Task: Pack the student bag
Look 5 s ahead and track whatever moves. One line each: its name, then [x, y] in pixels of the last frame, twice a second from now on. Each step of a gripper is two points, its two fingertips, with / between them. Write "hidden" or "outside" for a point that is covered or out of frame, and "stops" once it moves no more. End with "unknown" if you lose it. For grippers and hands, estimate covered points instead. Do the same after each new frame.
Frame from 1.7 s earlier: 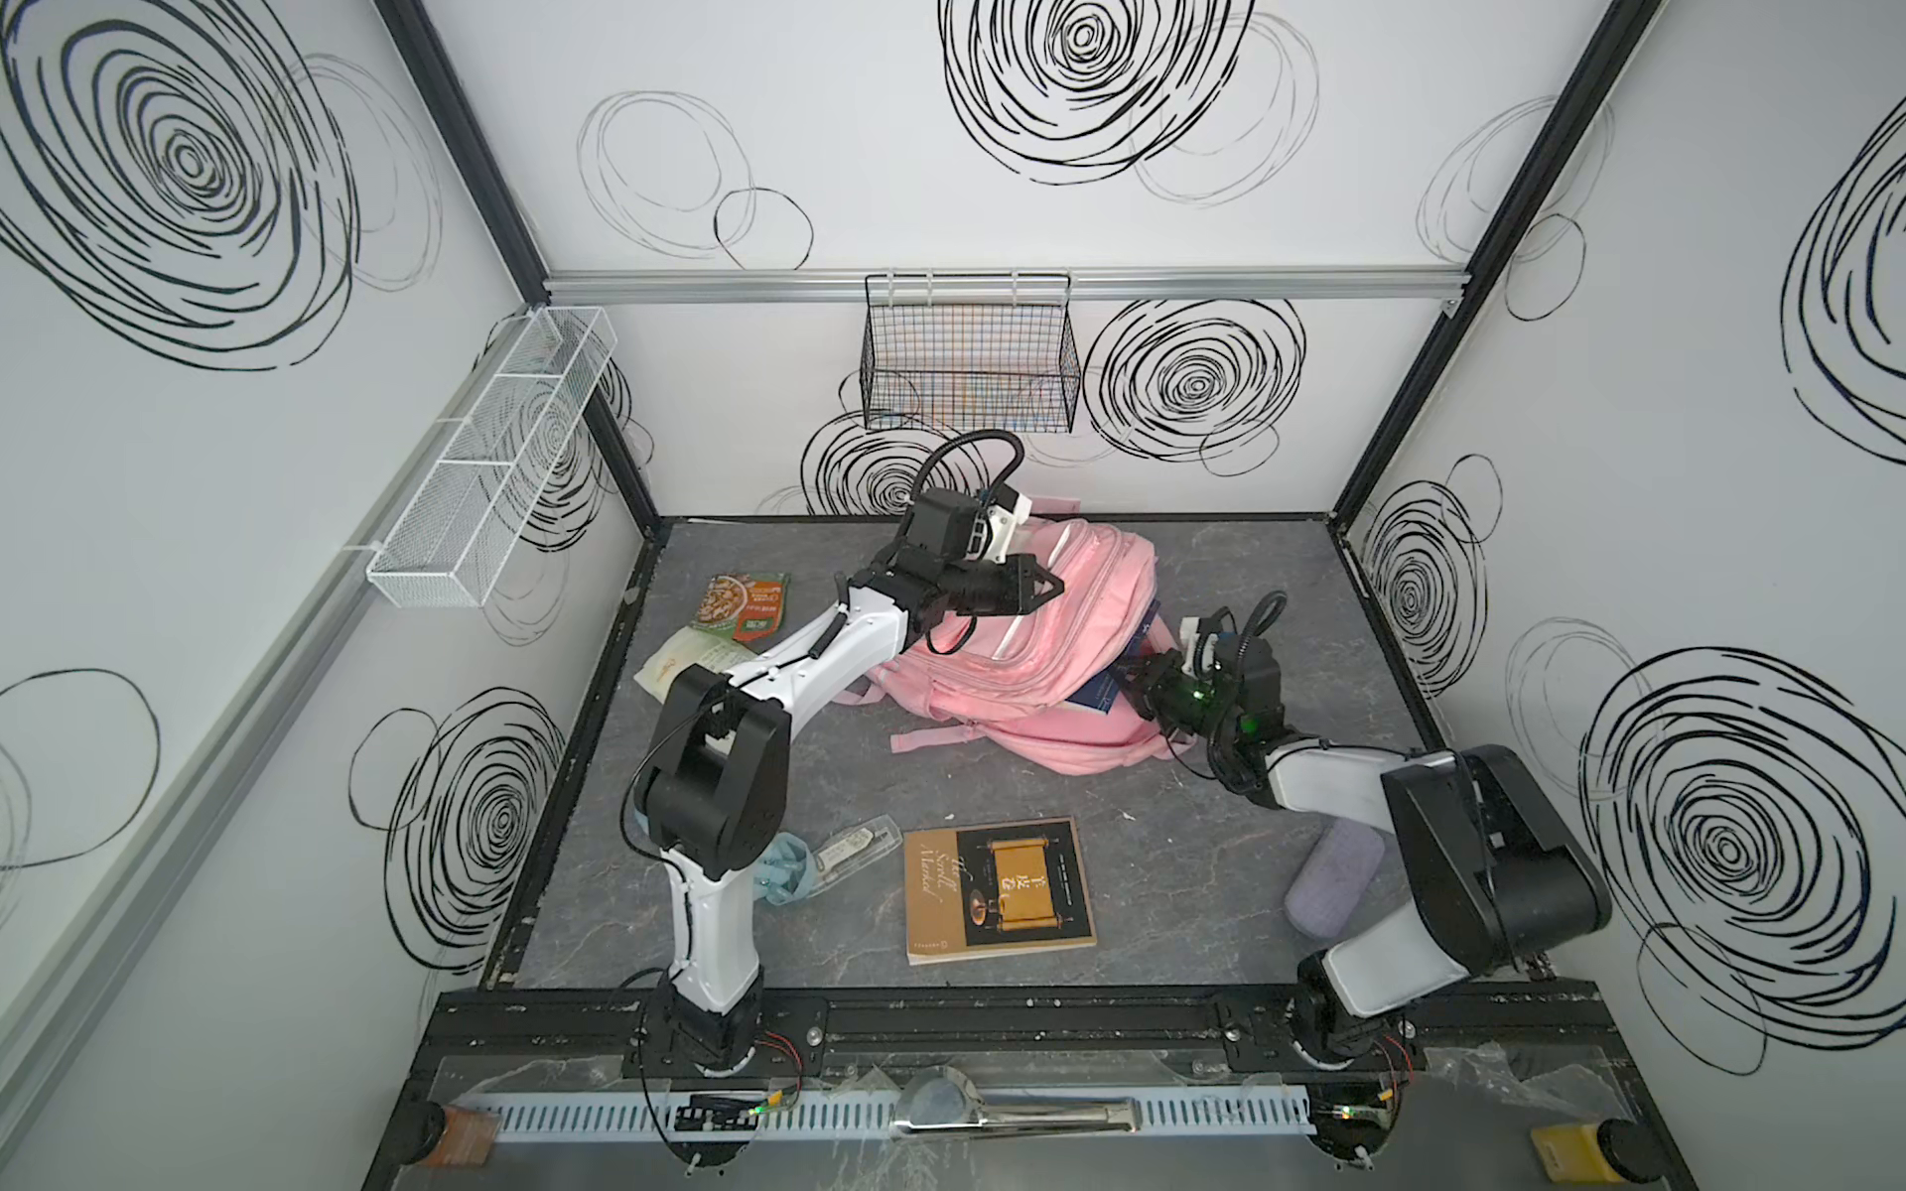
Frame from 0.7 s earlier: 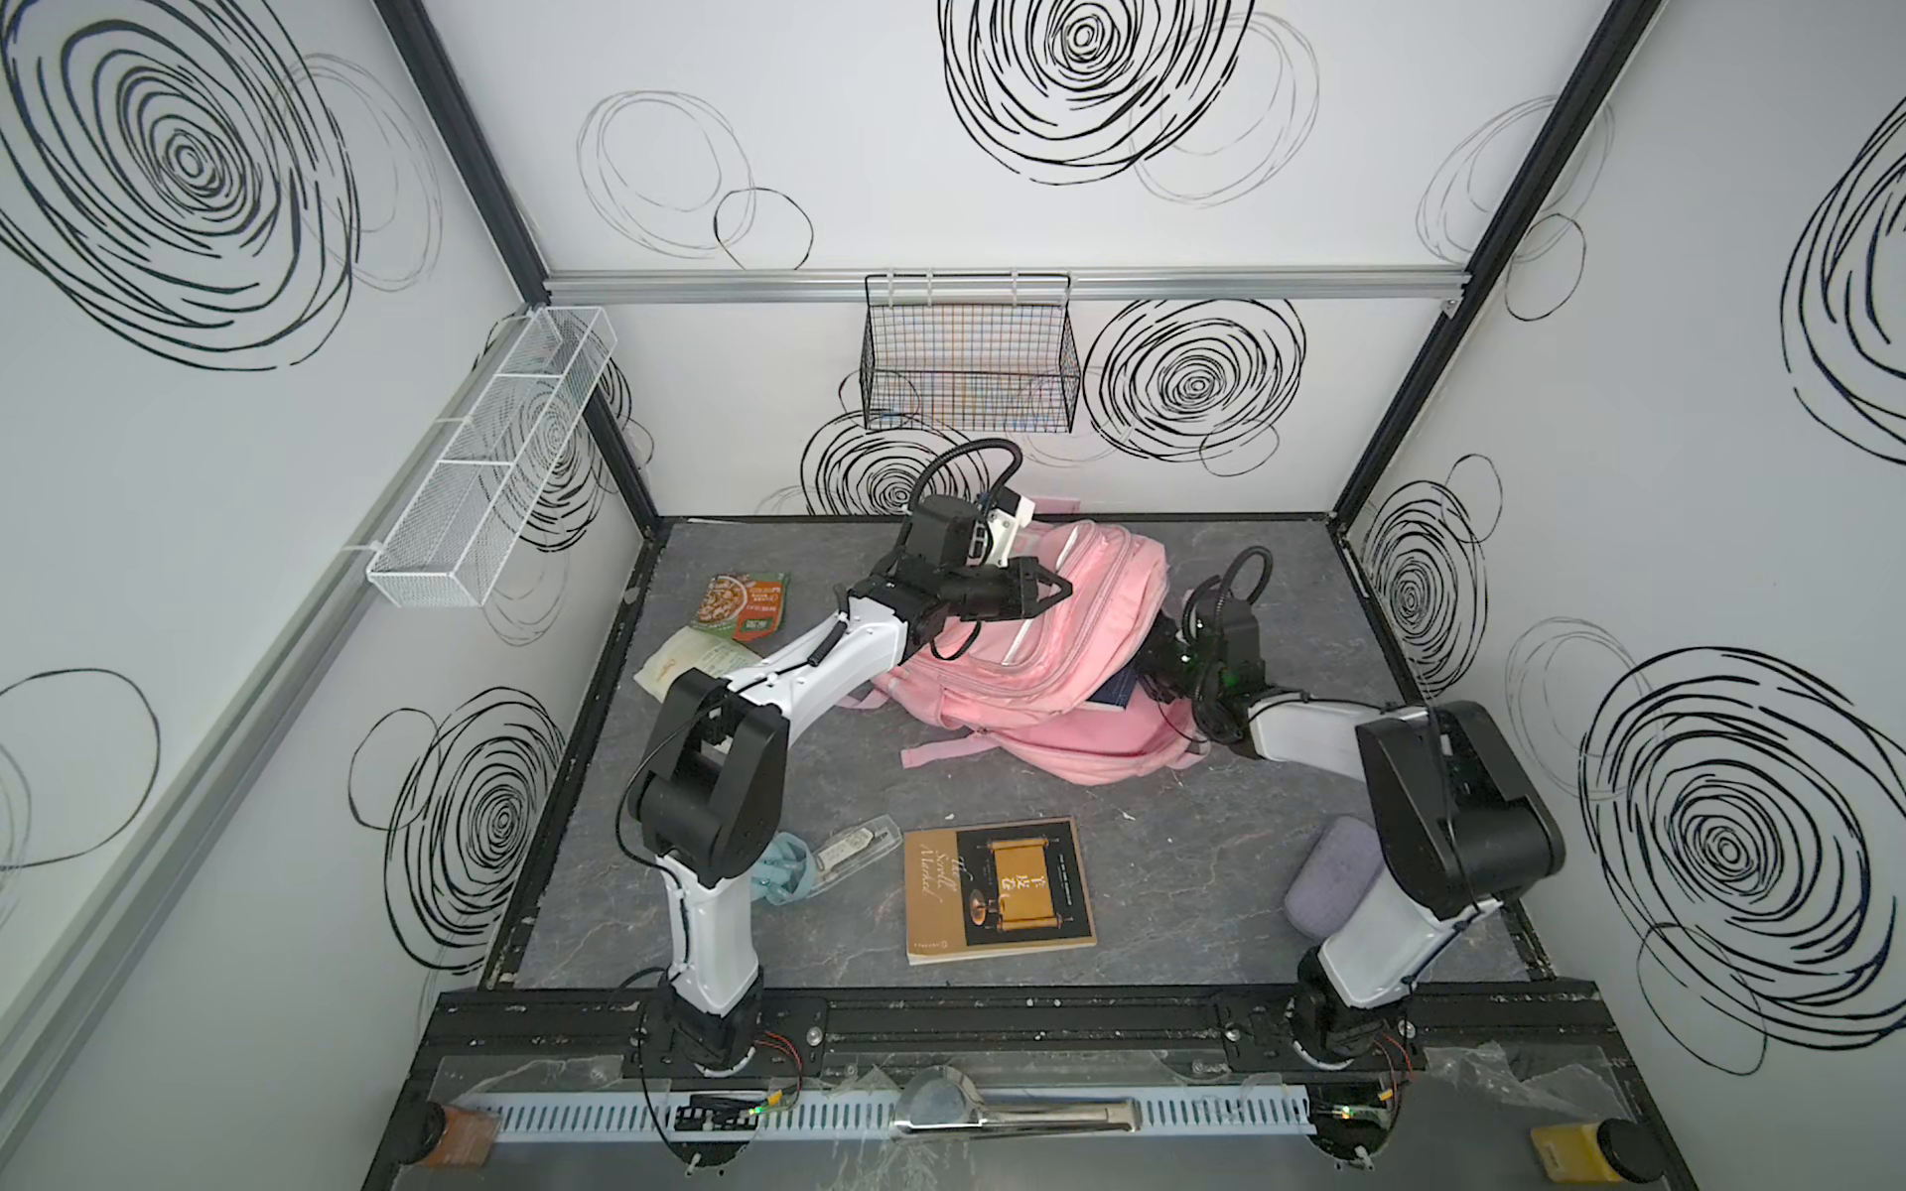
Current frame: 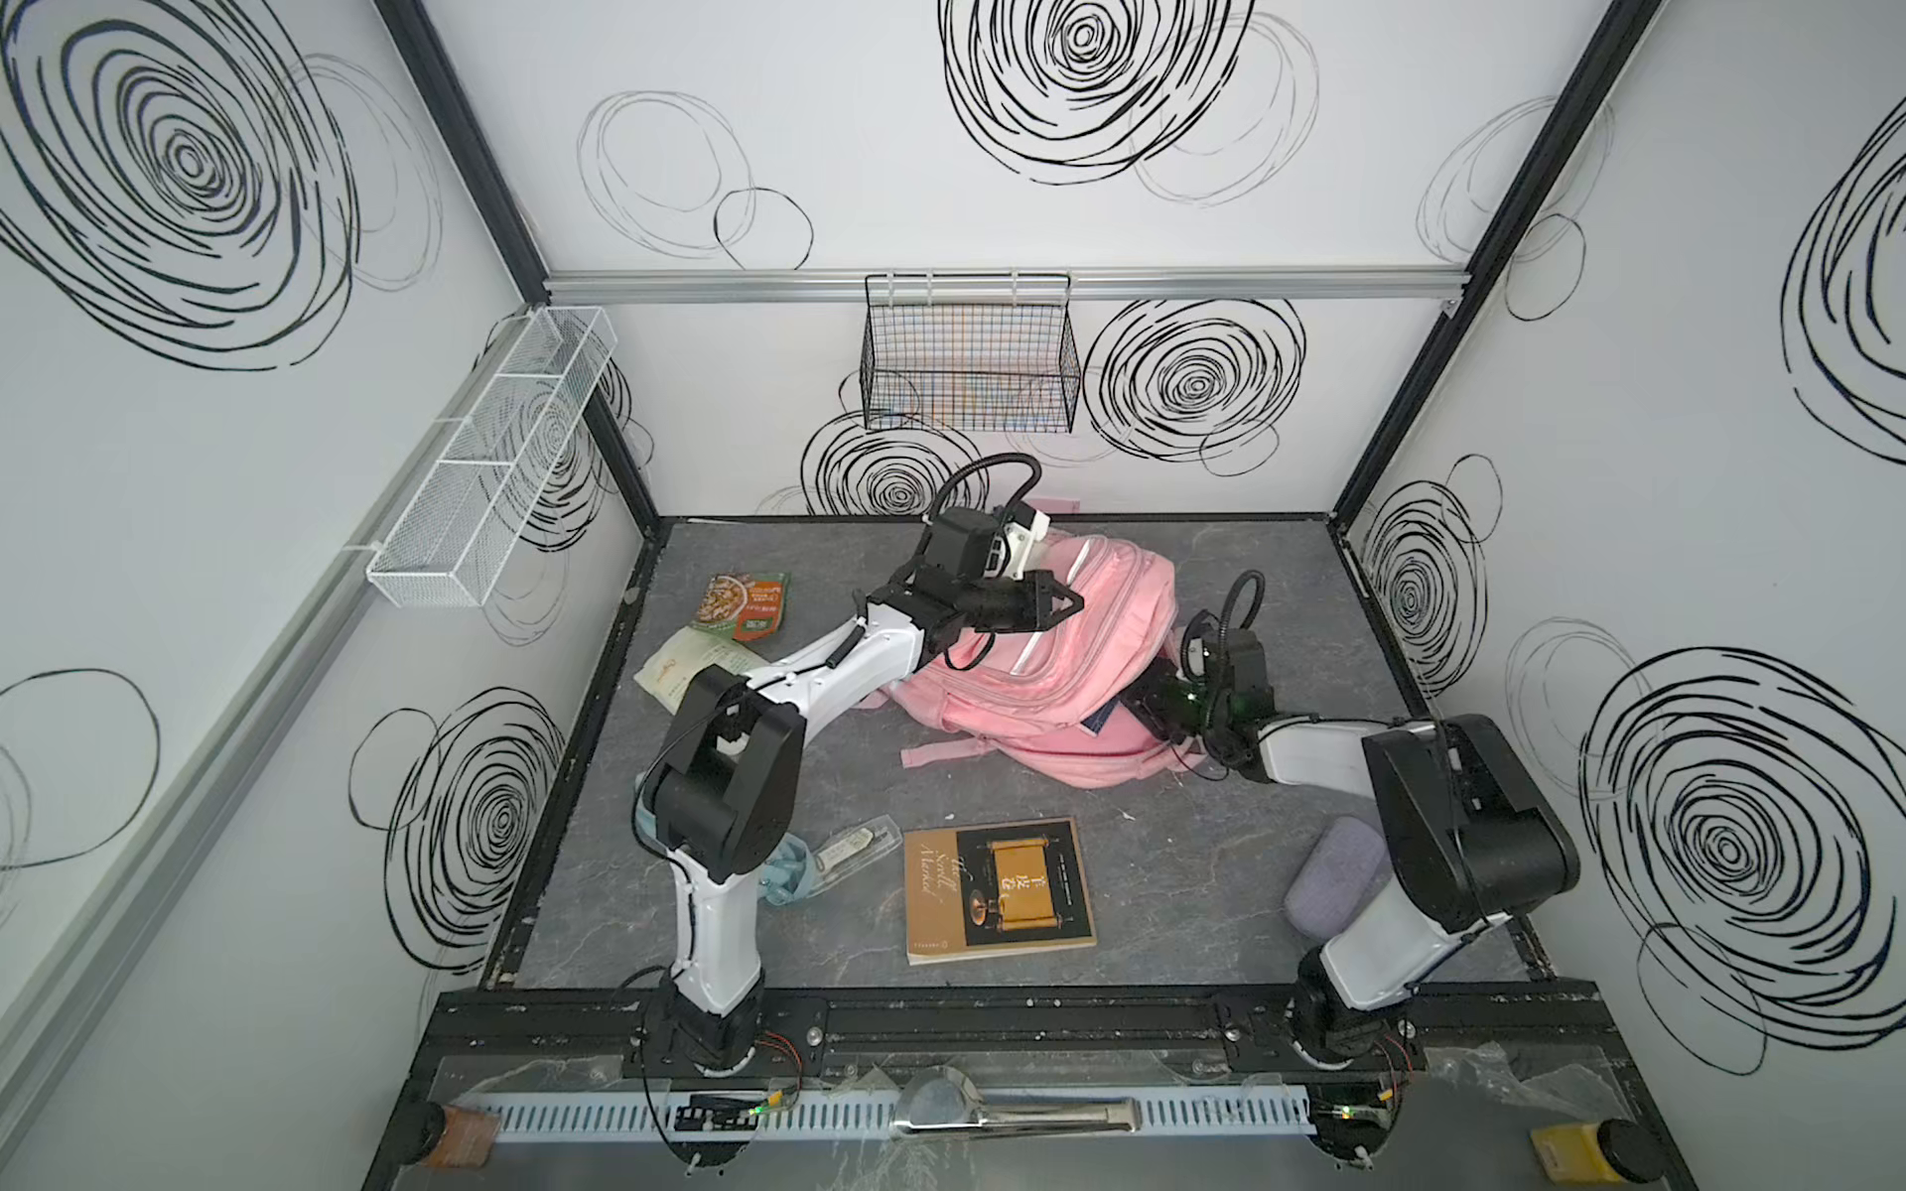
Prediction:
brown and black book: [998, 890] [998, 890] [998, 890] [998, 890] [998, 890] [998, 890] [999, 890] [999, 892] [1003, 891] [1015, 880] [1039, 845]
robot's left gripper: [1082, 605]/[1084, 605] [1075, 574]/[1088, 573] [984, 618]/[1006, 623] [899, 802]/[933, 800] [884, 862]/[921, 853] [890, 881]/[923, 869] [913, 882]/[943, 871] [915, 880]/[944, 869] [914, 881]/[942, 869] [895, 835]/[927, 826] [921, 844]/[957, 843]
robot's right gripper: [1104, 674]/[1120, 695] [1166, 713]/[1191, 734] [1145, 764]/[1174, 774] [1101, 852]/[1137, 857] [1082, 849]/[1118, 857] [1075, 860]/[1110, 869] [1060, 869]/[1088, 883] [1060, 863]/[1074, 875] [1068, 879]/[1074, 885] [1084, 864]/[1084, 864] [1116, 836]/[1116, 836]

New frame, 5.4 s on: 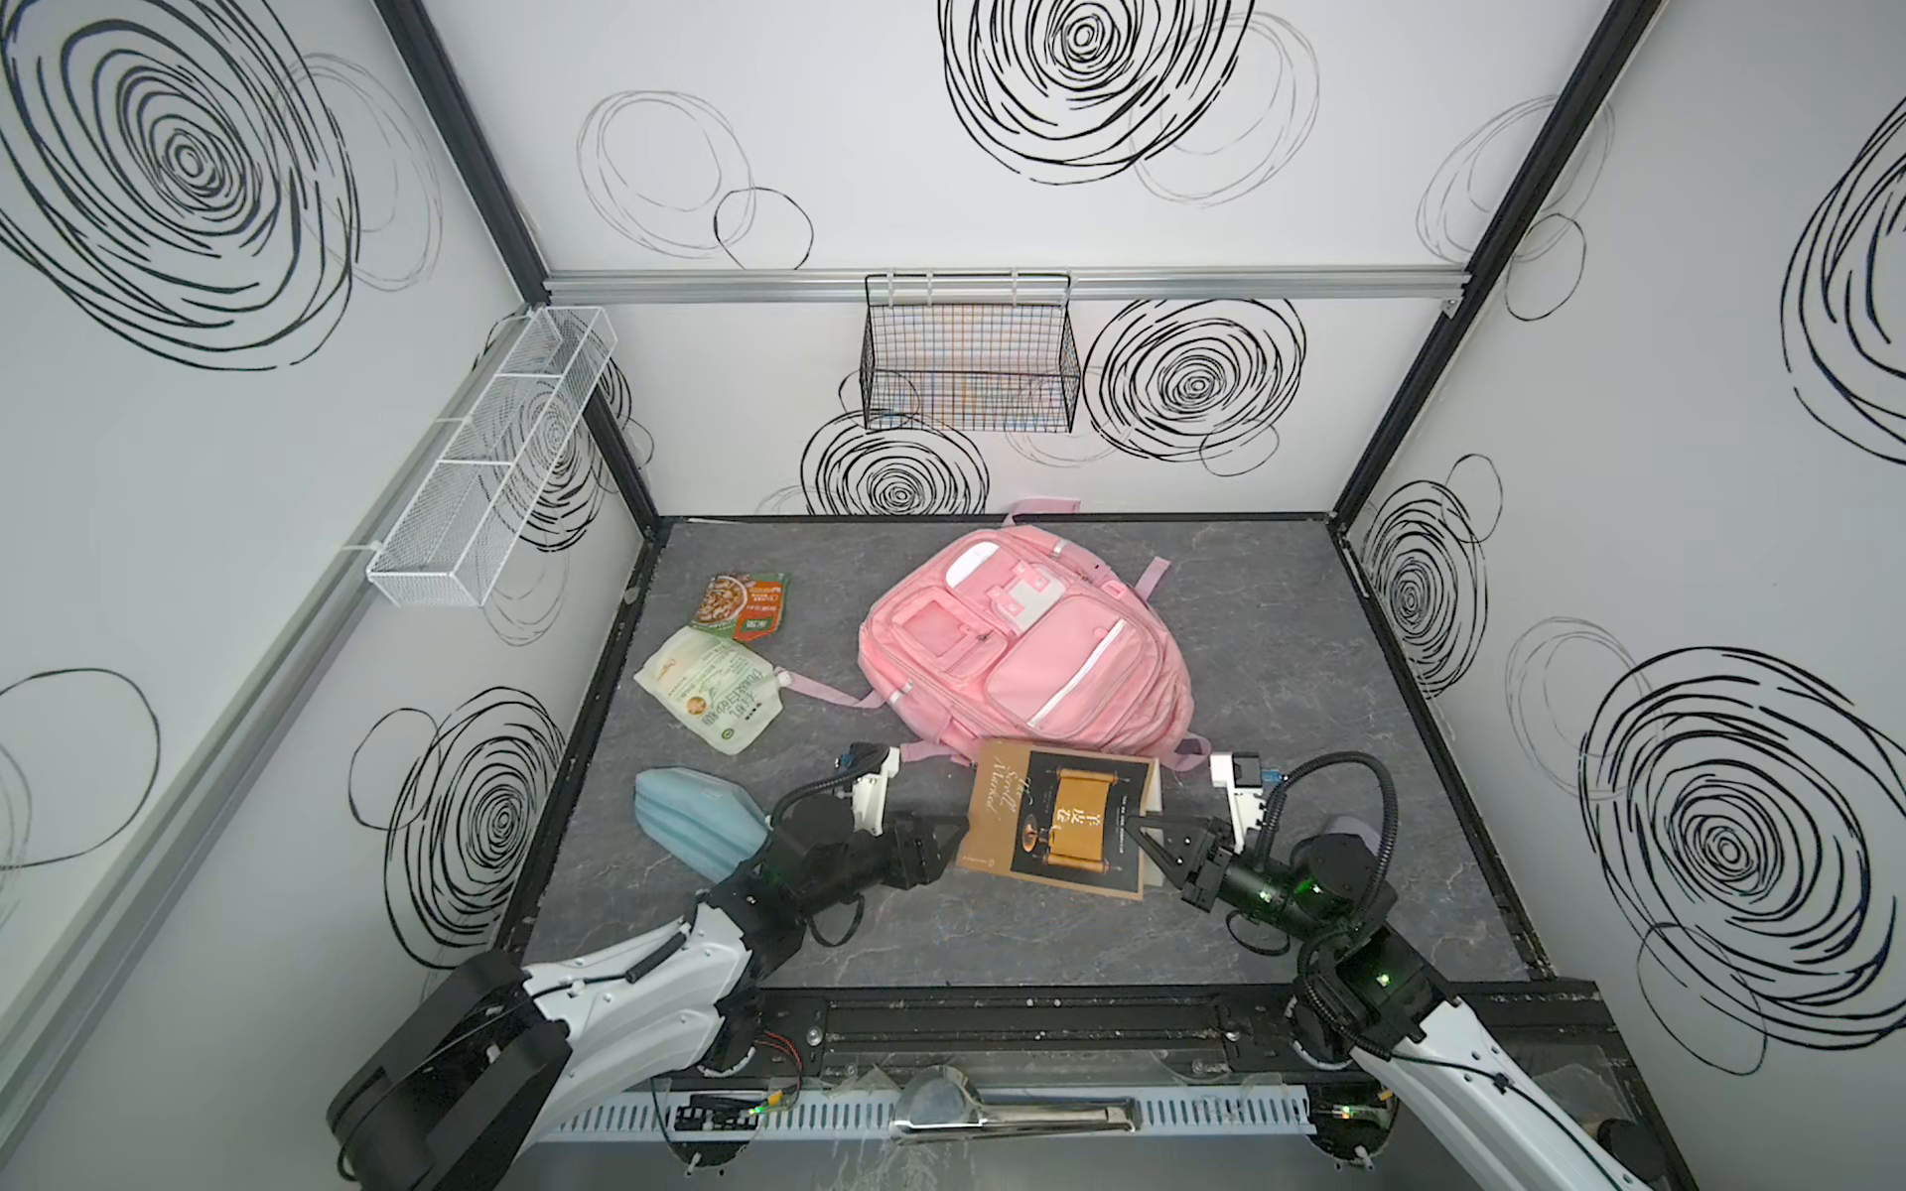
brown and black book: [1057, 819] [1054, 833] [1048, 849] [1048, 852] [1045, 832] [1038, 789] [1045, 799] [1059, 794] [1230, 670] [1329, 652] [1331, 656]
robot's left gripper: [929, 820]/[967, 825] [990, 707]/[1025, 735] [1035, 742]/[1040, 789] [1024, 811]/[1021, 839] [1019, 786]/[1019, 793] [1002, 748]/[1002, 757] [1008, 775]/[1007, 785] [1009, 757]/[1009, 776] [1035, 638]/[1072, 695] [1100, 651]/[1135, 695] [1093, 672]/[1121, 700]
robot's right gripper: [1125, 828]/[1125, 828] [1119, 844]/[1119, 844] [1117, 852]/[1117, 852] [1118, 851]/[1118, 851] [1119, 831]/[1146, 811] [1121, 800]/[1149, 753] [1095, 815]/[1108, 764] [1088, 802]/[1089, 793] [1254, 665]/[1262, 666] [1345, 661]/[1354, 665] [1342, 668]/[1351, 671]

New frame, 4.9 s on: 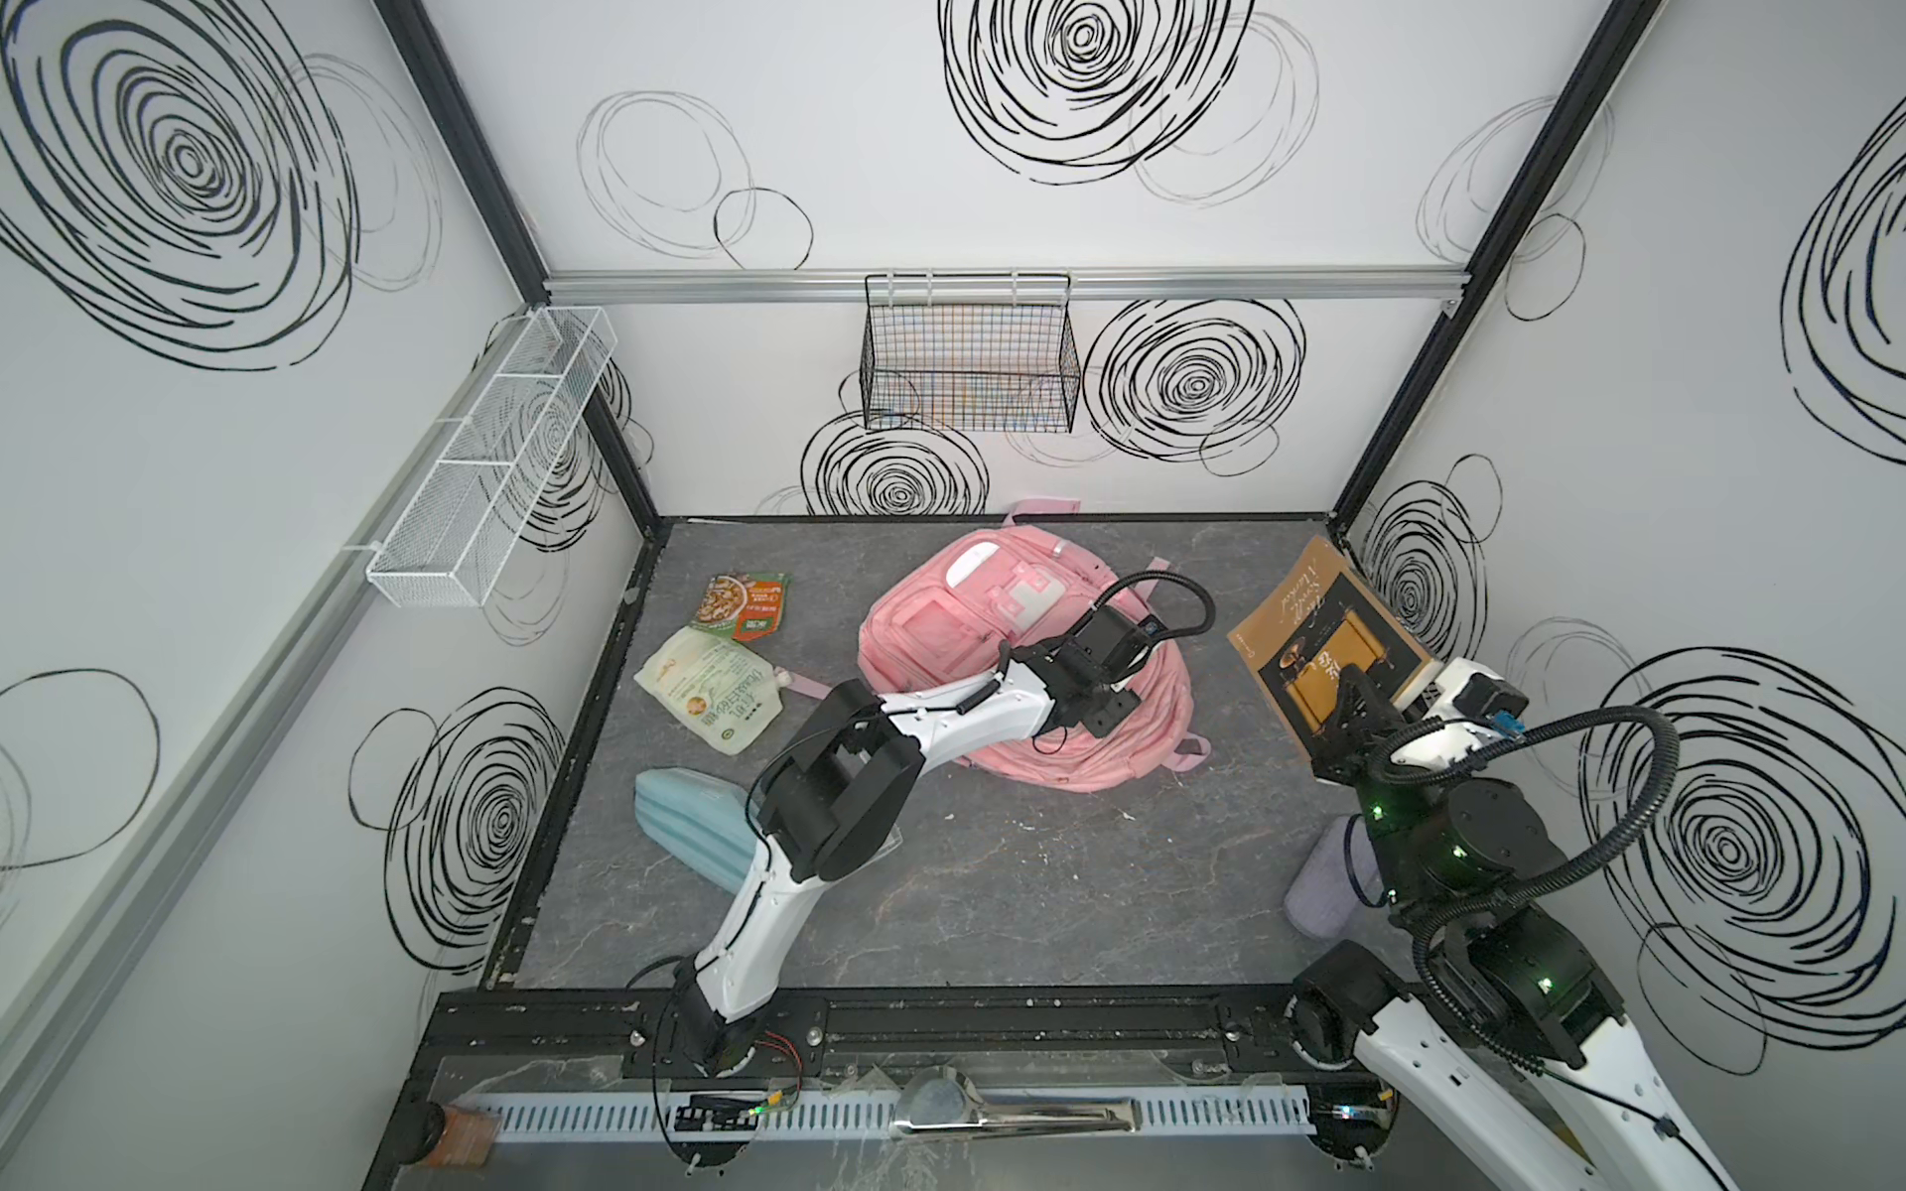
pink backpack: [1028, 658] [1024, 655] [1033, 655] [1045, 667] [1057, 673] [1072, 682] [1075, 683] [1077, 684] [1076, 689] [1063, 684] [1060, 682]
brown and black book: [1331, 655] [1331, 664] [1284, 670] [1230, 691] [1209, 706] [1185, 703] [1158, 699] [1131, 695] hidden hidden hidden
dark blue book: hidden hidden [1069, 691] [1078, 700] [1087, 706] [1096, 718] [1097, 720] [1098, 723] hidden hidden hidden
robot's left gripper: [1094, 672]/[1123, 702] [1104, 686]/[1106, 687] [1090, 634]/[1092, 635] [1087, 616]/[1089, 617] [1096, 613]/[1098, 614] [1109, 618]/[1111, 618] [1116, 623]/[1118, 623] [1116, 623]/[1118, 623] [1109, 618]/[1116, 619] [1026, 546]/[1059, 554] [870, 584]/[912, 592]
robot's right gripper: [1344, 666]/[1353, 668] [1341, 675]/[1350, 678] [1300, 674]/[1309, 677] [1246, 689]/[1253, 691] [1233, 703]/[1237, 707] [1206, 689]/[1208, 693] [1165, 682]/[1168, 686] [1124, 659]/[1144, 685] [1189, 681]/[1228, 713] [1089, 742]/[1134, 740] [1000, 798]/[1034, 799]

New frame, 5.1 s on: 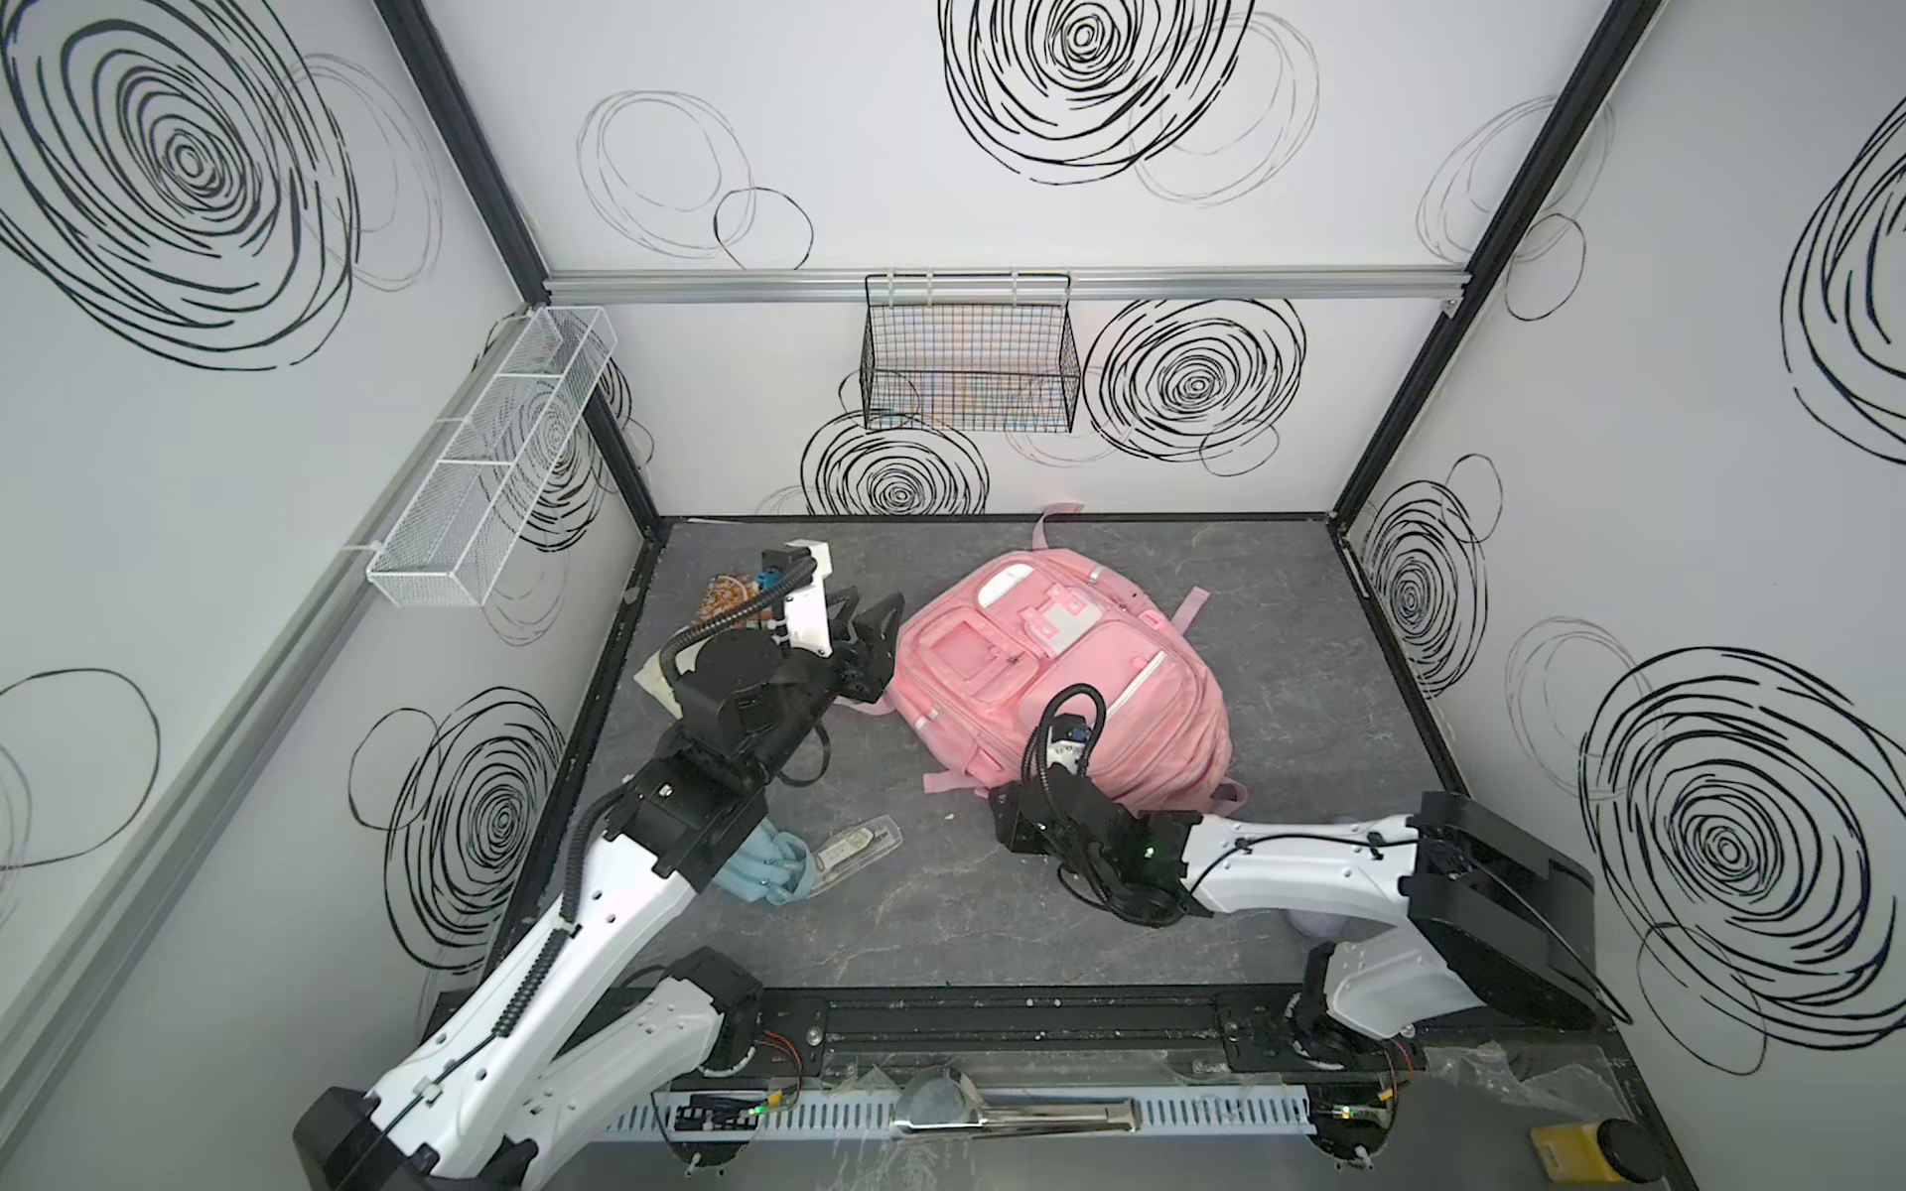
pink backpack: [1060, 682] [1060, 682] [1060, 681] [1060, 676] [1067, 681] [1076, 687] [1081, 690] [1085, 694] [1093, 694] stops
robot's left gripper: [858, 590]/[900, 597] [824, 600]/[867, 606] [819, 601]/[862, 606] [817, 601]/[860, 607] [875, 615]/[907, 630] [1001, 715]/[1007, 761] [1043, 760]/[1040, 799] [1055, 755]/[1053, 781] [1065, 782]/[1065, 783] [1076, 767]/[1076, 769] [1082, 747]/[1082, 748]
robot's right gripper: [989, 797]/[1021, 800] [970, 809]/[995, 821] [984, 784]/[999, 798] [994, 777]/[994, 777] [1003, 776]/[1003, 776] [1032, 793]/[1032, 793] [1053, 792]/[1053, 792] [1060, 797]/[1060, 797] [1073, 803]/[1073, 803] [1074, 776]/[1076, 776] [1069, 754]/[1083, 752]

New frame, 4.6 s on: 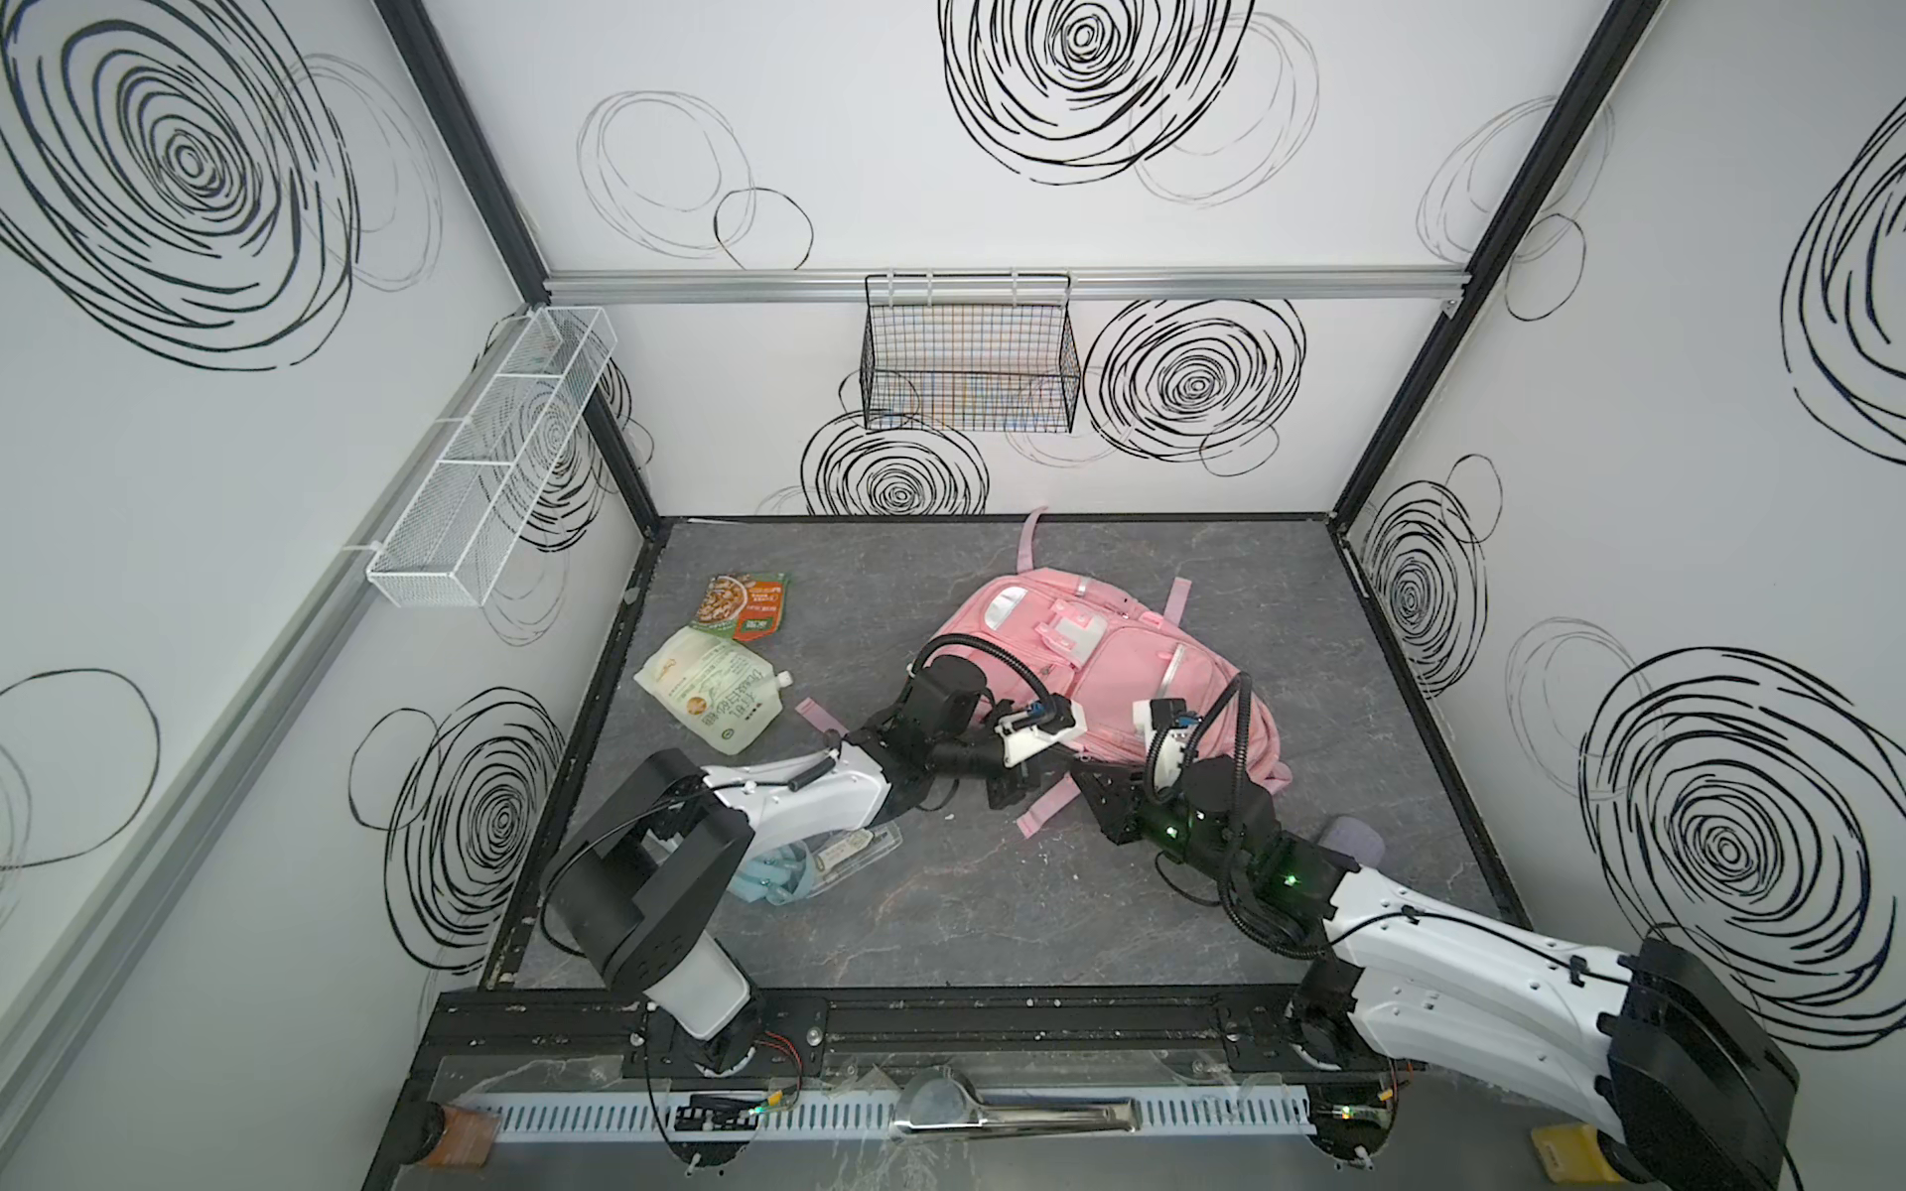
pink backpack: [1102, 694] [1105, 691] [1108, 688] [1110, 689] [1089, 684] [1057, 673] [1047, 689] [1034, 697] [1034, 697] [1026, 701] [1024, 712]
robot's left gripper: [1079, 761]/[1079, 763] [1082, 747]/[1083, 748] [1083, 742]/[1083, 743] [1089, 745]/[1090, 746] [1075, 743]/[1076, 744] [1028, 712]/[1029, 714] [1071, 708]/[1078, 774] [1096, 761]/[1093, 816] [1096, 771]/[1095, 776] [1047, 762]/[1047, 767] [1085, 748]/[1081, 819]
robot's right gripper: [1072, 768]/[1078, 767] [1070, 754]/[1085, 751] [1066, 751]/[1081, 746] [1091, 750]/[1092, 749] [1094, 757]/[1095, 757] [1156, 769]/[1157, 770] [1119, 797]/[1120, 797] [1107, 804]/[1108, 804] [1130, 780]/[1131, 780] [1190, 739]/[1191, 739] [1172, 759]/[1173, 759]

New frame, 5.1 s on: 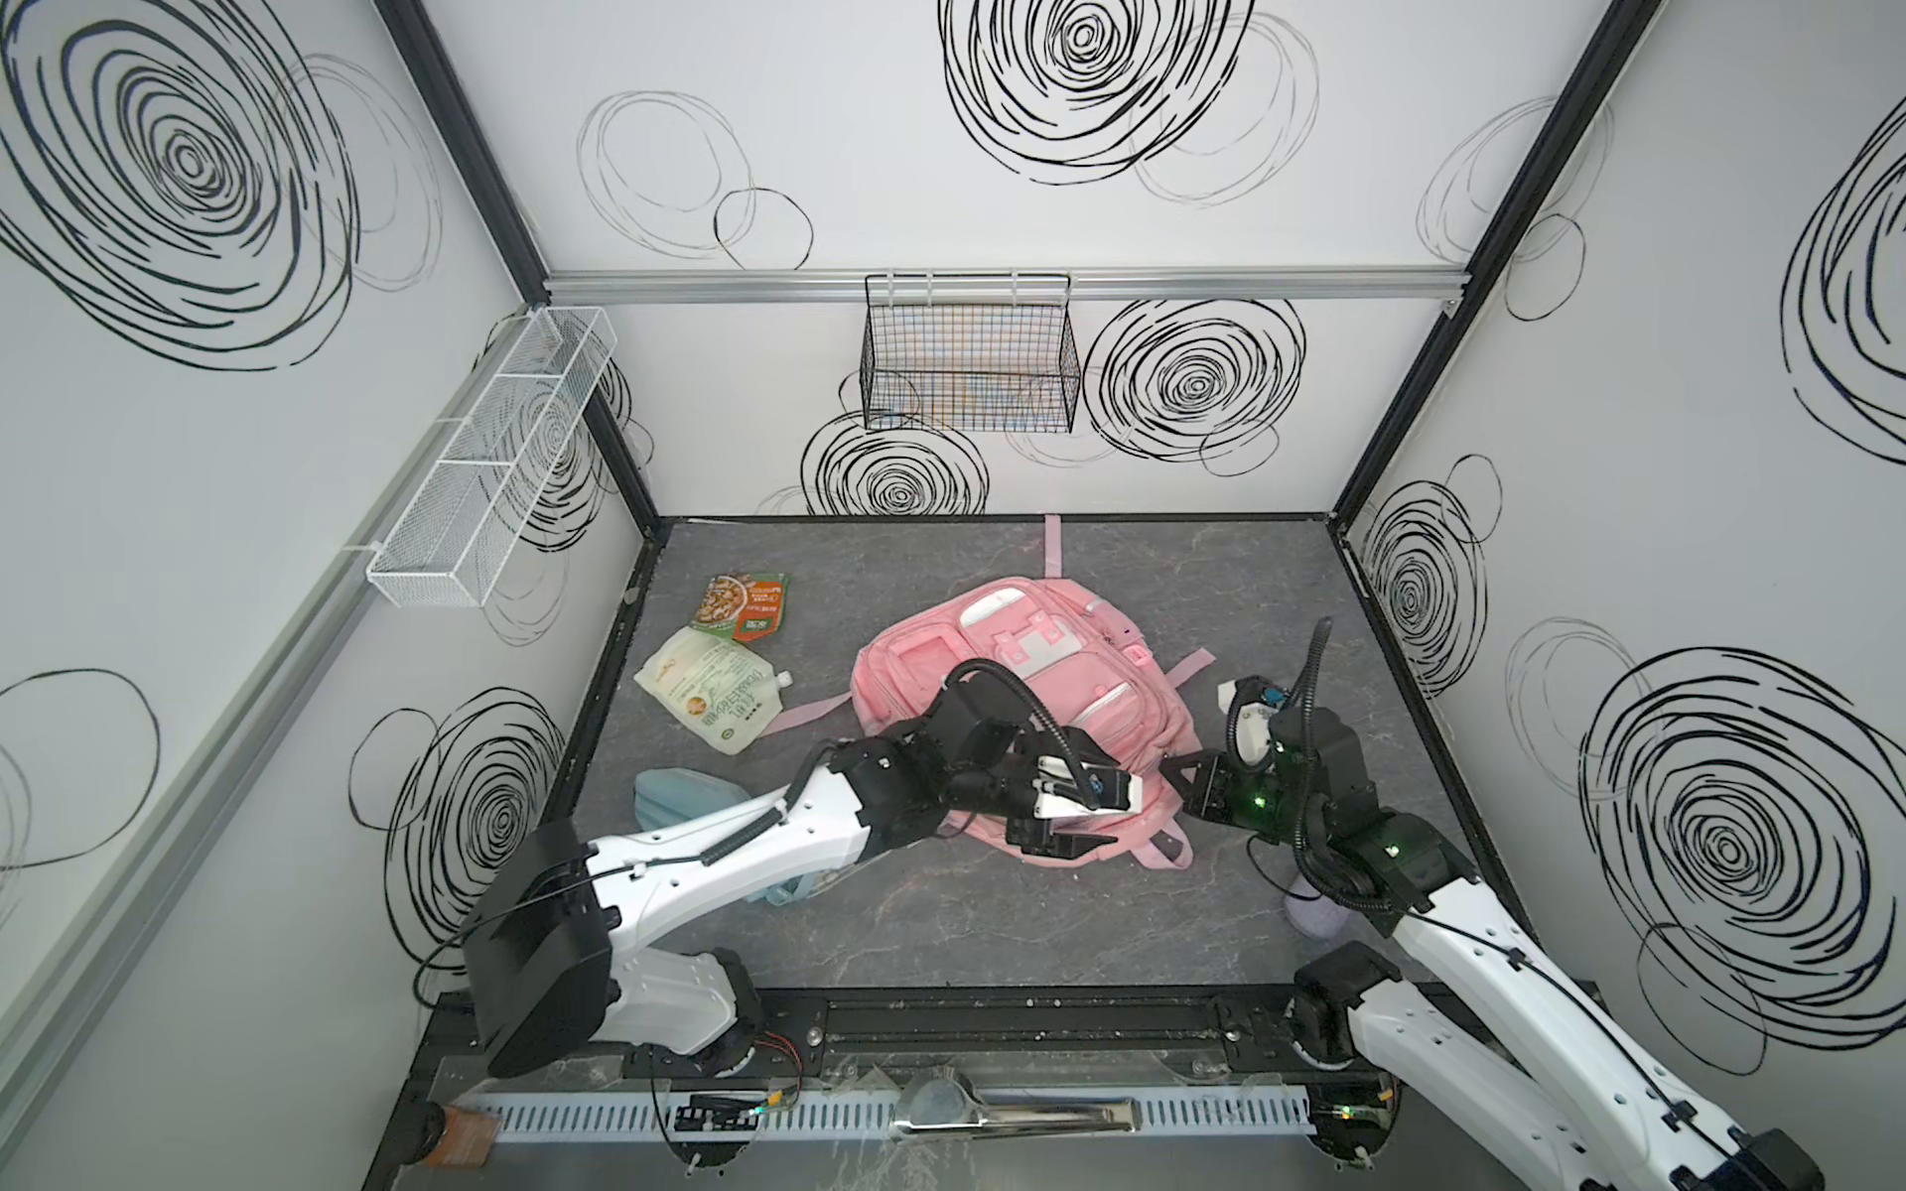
robot's left gripper: [1116, 764]/[1114, 834] [1119, 761]/[1128, 810] [1127, 784]/[1128, 786] [1097, 773]/[1097, 776] [1043, 786]/[1043, 788] [1027, 800]/[1027, 802] [1022, 805]/[1023, 808] [1036, 754]/[1049, 812] [1002, 729]/[1024, 774] [985, 745]/[1003, 798] [1025, 756]/[1031, 808]
robot's right gripper: [1162, 764]/[1163, 765] [1156, 771]/[1156, 771] [1163, 772]/[1164, 772] [1188, 746]/[1189, 746] [1196, 752]/[1197, 752] [1194, 748]/[1195, 748] [1189, 748]/[1190, 749] [1219, 709]/[1251, 730] [1170, 709]/[1200, 713] [1141, 725]/[1168, 728] [1137, 720]/[1163, 723]

